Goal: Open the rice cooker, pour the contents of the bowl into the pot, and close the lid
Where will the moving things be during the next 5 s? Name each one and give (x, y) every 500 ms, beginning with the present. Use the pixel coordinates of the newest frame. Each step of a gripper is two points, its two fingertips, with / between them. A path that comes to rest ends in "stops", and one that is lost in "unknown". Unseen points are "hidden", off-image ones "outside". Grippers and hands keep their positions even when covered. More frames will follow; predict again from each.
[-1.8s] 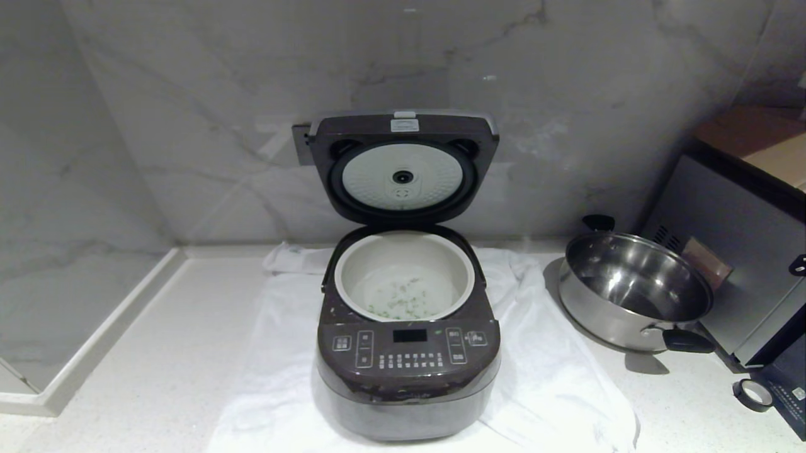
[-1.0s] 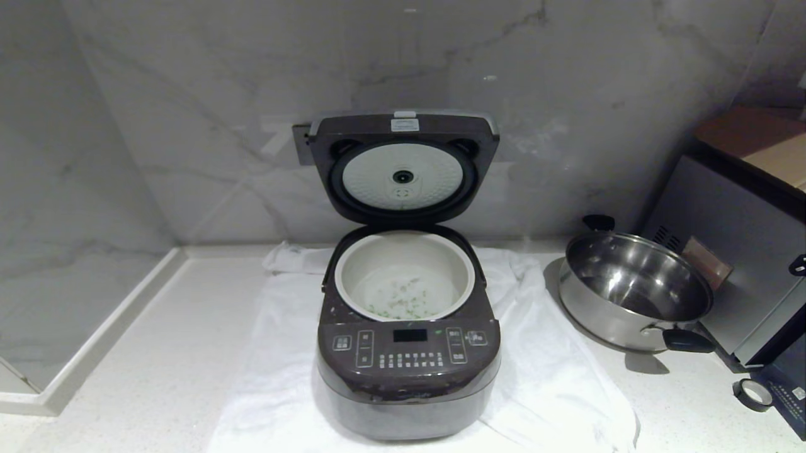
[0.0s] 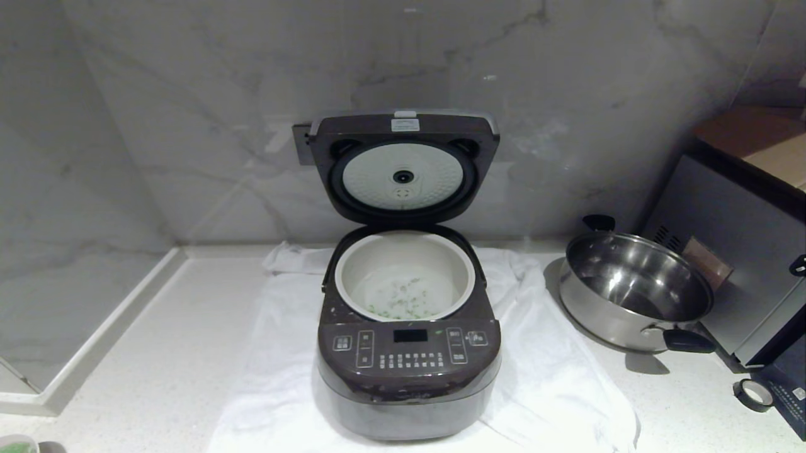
pink bowl: (11, 449) (28, 441) (52, 439) (99, 428) (135, 398) (169, 358) (204, 319) (237, 284) (258, 274) (281, 266) (308, 262)
chopped green and white vegetables: (13, 450) (33, 442) (56, 439) (103, 427) (140, 397) (174, 358) (210, 320) (243, 285) (263, 278) (283, 268) (308, 263)
robot's left gripper: outside outside outside outside (108, 420)/(111, 419) (142, 373)/(145, 371) (178, 337)/(181, 335) (212, 303)/(214, 301) (232, 297)/(234, 296) (254, 282)/(257, 281) (278, 278)/(281, 277)

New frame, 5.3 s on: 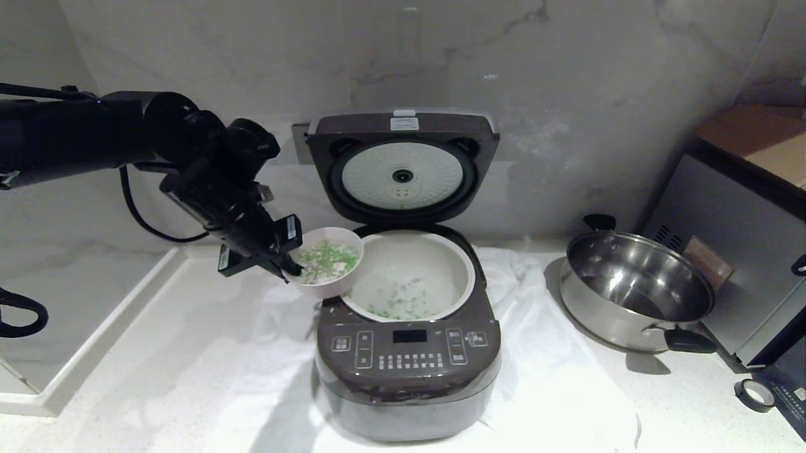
pink bowl: (324, 263) (345, 264) (364, 261) (380, 260) (384, 267) (387, 267) (394, 254) (406, 233) (408, 221) (404, 219) (404, 214)
chopped green and white vegetables: (324, 263) (345, 268) (364, 264) (380, 263) (386, 271) (389, 274) (394, 273) (404, 284) (408, 296) stops
robot's left gripper: (294, 278)/(297, 277) (314, 280)/(317, 279) (339, 279)/(341, 278) (356, 276)/(358, 275) (360, 284)/(362, 283) (363, 279)/(365, 278) (370, 269)/(372, 268) (387, 235)/(389, 235) (385, 228)/(387, 227) (382, 221)/(384, 221) (380, 207)/(382, 206)

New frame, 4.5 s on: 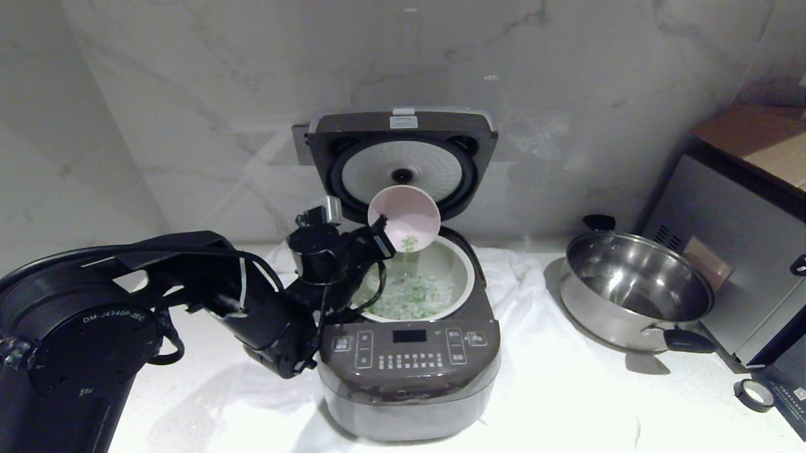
pink bowl: (404, 219) (404, 215) (403, 211) (403, 208) (399, 204) (397, 201) (396, 220) (380, 228) (330, 257) (254, 293) (199, 333)
robot's left gripper: (382, 222)/(384, 221) (380, 207)/(382, 207) (380, 208)/(382, 207) (379, 212)/(381, 211) (374, 212)/(376, 212) (373, 199)/(374, 199) (372, 215)/(374, 215) (357, 218)/(359, 218) (300, 256)/(302, 255) (217, 290)/(220, 289) (166, 347)/(170, 346)

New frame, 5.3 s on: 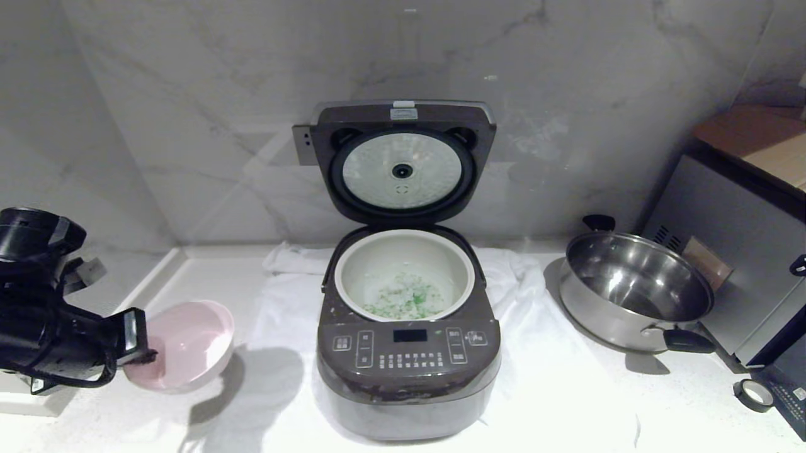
pink bowl: (179, 346) (153, 355) (125, 389) (107, 406) (108, 397) stops
robot's left gripper: (148, 361)/(151, 360) (123, 377)/(126, 375) (74, 428)/(77, 425) (77, 434)/(80, 432) (77, 425)/(79, 422) (76, 431)/(79, 429) (54, 440)/(93, 403) (57, 425)/(114, 376) (117, 374)/(179, 331) (174, 309)/(209, 287) (232, 204)/(234, 203)

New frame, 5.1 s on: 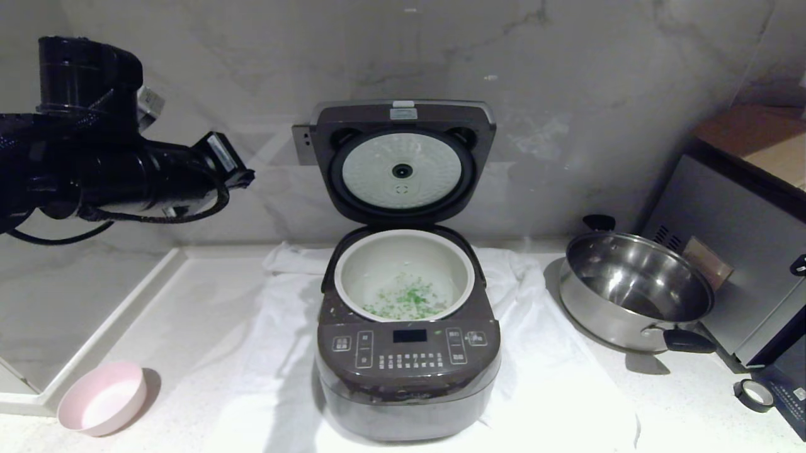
rice cooker lid: (403, 162) (403, 162) (403, 162) (403, 163) (404, 164) (404, 165) (403, 168) (403, 180) (404, 209) (405, 222) (407, 228)
robot's left gripper: (246, 181)/(248, 179) (283, 88)/(284, 86) (345, 37)/(349, 33) (342, 84)/(379, 56) (321, 99)/(369, 65) (324, 109)/(384, 72) (333, 103)/(395, 67) (338, 149)/(400, 123) (329, 200)/(393, 180) (321, 213)/(385, 192) (321, 233)/(386, 214)

